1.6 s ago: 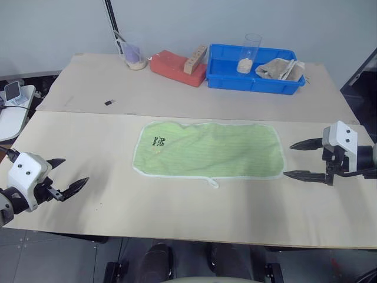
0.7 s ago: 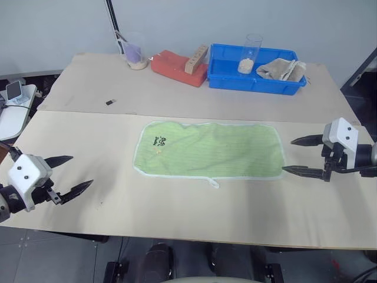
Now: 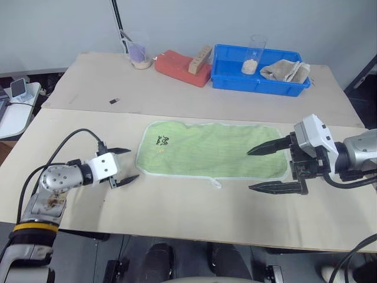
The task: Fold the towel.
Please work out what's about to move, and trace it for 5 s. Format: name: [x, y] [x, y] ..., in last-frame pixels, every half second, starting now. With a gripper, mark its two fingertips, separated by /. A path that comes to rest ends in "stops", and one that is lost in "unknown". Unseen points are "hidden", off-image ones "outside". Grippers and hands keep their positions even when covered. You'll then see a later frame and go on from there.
green towel: [210, 150] [214, 151] [216, 151] [213, 151] [211, 138] [208, 104] [201, 152] [198, 157] [198, 157] [200, 156] [201, 156]
left gripper: [131, 150]/[140, 175] [139, 155]/[142, 168] [144, 159]/[143, 163] [143, 158]/[142, 163] [132, 145]/[133, 149] [118, 90]/[120, 93] [119, 166]/[120, 169] [117, 158]/[117, 160] [125, 144]/[126, 152] [137, 135]/[141, 154] [160, 136]/[163, 164]
right gripper: [247, 154]/[248, 187] [262, 155]/[261, 186] [275, 157]/[274, 184] [279, 163]/[280, 178] [285, 149]/[284, 153] [295, 83]/[294, 87] [288, 161]/[286, 165] [279, 154]/[277, 156] [284, 148]/[278, 152] [296, 150]/[282, 156] [293, 162]/[276, 165]

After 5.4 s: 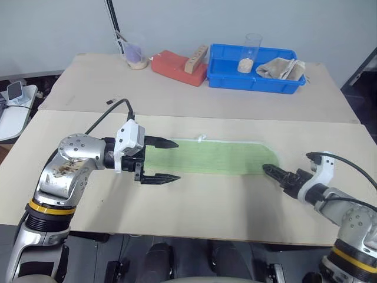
green towel: [201, 156] [201, 156] [227, 160] [203, 159] [204, 160] [205, 160] [206, 160] [208, 160] [225, 156] [234, 157] [232, 158]
left gripper: [179, 146]/[181, 177] [177, 147]/[180, 179] [180, 143]/[183, 174] [173, 147]/[179, 178] [150, 155]/[164, 174] [125, 162]/[148, 166] [142, 160]/[152, 163] [154, 157]/[157, 158] [218, 138]/[220, 140] [249, 149]/[252, 155] [207, 142]/[211, 161]
right gripper: [264, 165]/[262, 167] [270, 160]/[268, 162] [306, 153]/[305, 156] [221, 159]/[220, 160] [214, 152]/[207, 163] [210, 139]/[197, 161] [212, 138]/[205, 164] [214, 136]/[211, 166] [265, 138]/[256, 167] [277, 146]/[263, 173] [264, 138]/[248, 159]

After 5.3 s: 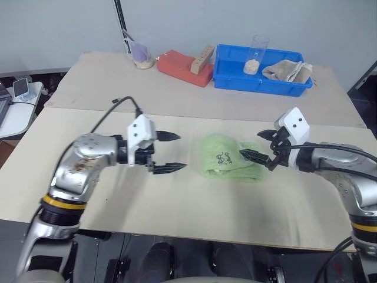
green towel: [232, 159] [231, 158] [230, 158] [229, 158] [229, 158] [234, 157] [233, 157] [231, 157] [229, 157] [232, 147] [245, 136]
left gripper: [181, 137]/[187, 165] [170, 138]/[176, 167] [170, 141]/[176, 171] [171, 146]/[175, 177] [171, 147]/[176, 179] [175, 143]/[179, 175] [177, 143]/[182, 175] [178, 146]/[181, 179] [178, 149]/[181, 181] [178, 140]/[183, 172] [175, 129]/[182, 161]
right gripper: [257, 134]/[239, 151] [247, 140]/[236, 150] [239, 144]/[235, 147] [238, 146]/[233, 151] [237, 147]/[232, 152] [250, 148]/[248, 150] [265, 141]/[252, 148] [261, 144]/[242, 154] [248, 155]/[236, 157] [248, 144]/[242, 142] [261, 131]/[256, 129]

